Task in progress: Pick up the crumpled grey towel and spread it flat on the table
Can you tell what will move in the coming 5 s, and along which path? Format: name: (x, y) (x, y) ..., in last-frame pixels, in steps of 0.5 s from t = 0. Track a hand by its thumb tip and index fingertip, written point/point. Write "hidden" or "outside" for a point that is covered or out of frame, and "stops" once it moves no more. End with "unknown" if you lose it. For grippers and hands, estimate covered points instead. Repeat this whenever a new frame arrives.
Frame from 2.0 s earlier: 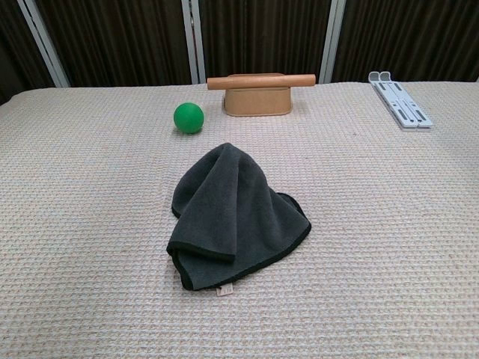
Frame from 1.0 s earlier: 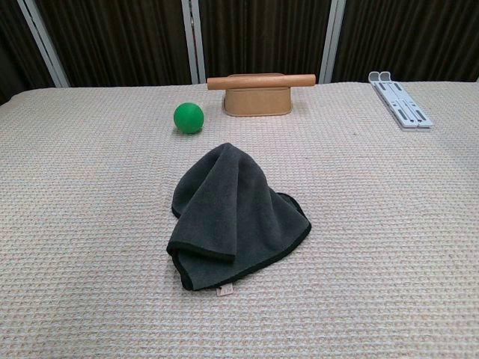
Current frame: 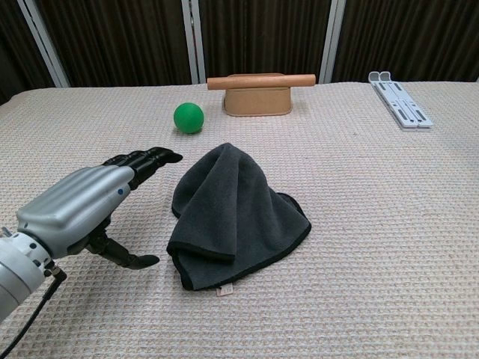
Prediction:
grey towel with pink underside: (232, 218) (234, 218) (237, 198) (234, 199) (234, 198) (234, 197) (234, 197) (234, 197) (234, 197) (234, 197) (232, 193)
left robot hand: (159, 260)/(182, 157) (192, 262)/(210, 160) (196, 211)/(203, 122) (165, 191)/(174, 153) (156, 191)/(159, 163) (157, 205)/(159, 171) (156, 215)/(155, 187) (173, 212)/(169, 188) (175, 208)/(172, 196) (180, 212)/(178, 200) (171, 178)/(169, 168)

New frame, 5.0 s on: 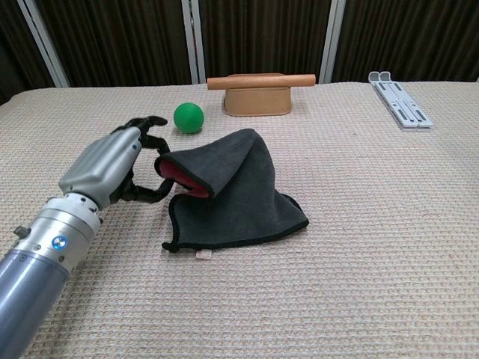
grey towel with pink underside: (232, 193) (222, 166) (238, 132) (292, 85) (289, 52) (190, 70) (286, 135) (292, 115) (294, 99) (343, 112) (375, 111)
left robot hand: (171, 178)/(169, 168) (186, 69)/(186, 58) (217, 26)/(217, 15) outside outside outside (317, 41)/(322, 36) (335, 7)/(339, 3) outside outside outside
right robot hand: outside outside outside outside outside outside outside outside outside (441, 186)/(429, 115) (407, 194)/(397, 121)

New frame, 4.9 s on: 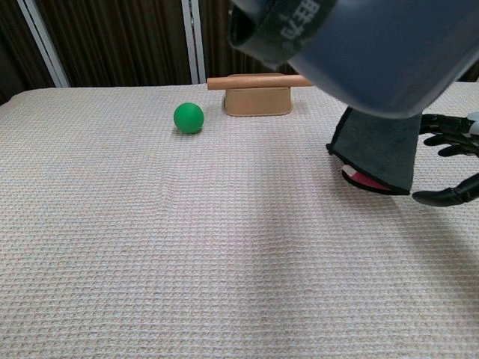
grey towel with pink underside: (378, 112) (361, 105) (353, 96) (353, 101) (370, 123) (377, 95) (363, 66) (333, 45) (249, 56) (280, 93) (331, 120)
right robot hand: (413, 196)/(403, 122) (384, 187)/(376, 117) (362, 185)/(362, 117) (356, 182)/(358, 114) (358, 179)/(359, 114) (369, 177)/(375, 114) (377, 174)/(389, 112) (374, 172)/(385, 111) (386, 174)/(396, 114) (401, 170)/(410, 112) (409, 169)/(417, 112)

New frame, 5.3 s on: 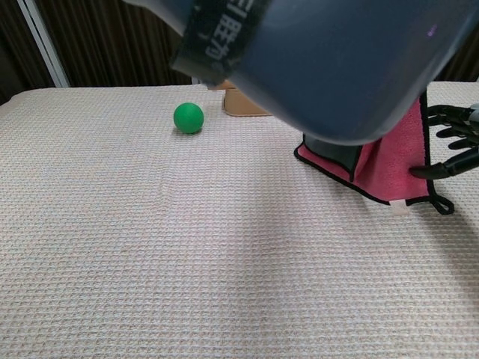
grey towel with pink underside: (378, 127) (372, 125) (365, 109) (334, 85) (294, 67) (291, 59) (293, 83) (297, 130) (297, 170) (293, 207) (298, 223)
left robot hand: outside outside outside outside outside outside outside (192, 96)/(190, 90) (170, 155)/(167, 149) (153, 211)/(150, 206) (164, 255)/(161, 251)
right robot hand: (409, 171)/(415, 114) (404, 178)/(409, 141) (411, 157)/(413, 143) (412, 103)/(413, 91) (397, 45)/(403, 37) (379, 3)/(381, 0) (383, 42)/(388, 36) (409, 120)/(415, 113) (434, 181)/(443, 176) (449, 236)/(460, 231) (448, 264)/(458, 259)

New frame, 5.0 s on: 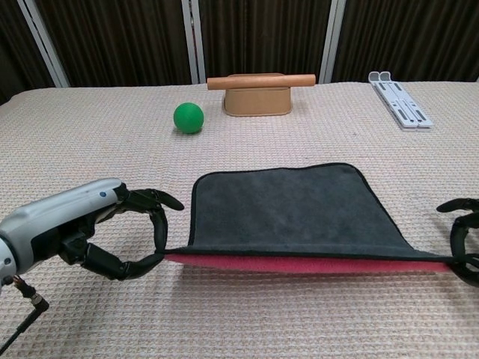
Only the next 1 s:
grey towel with pink underside: (298, 223) (306, 245) (311, 256)
left robot hand: (164, 255)/(161, 251) (154, 292)/(171, 257) (98, 258)/(131, 192)
right robot hand: (448, 264)/(458, 259) (455, 289)/(449, 262) outside

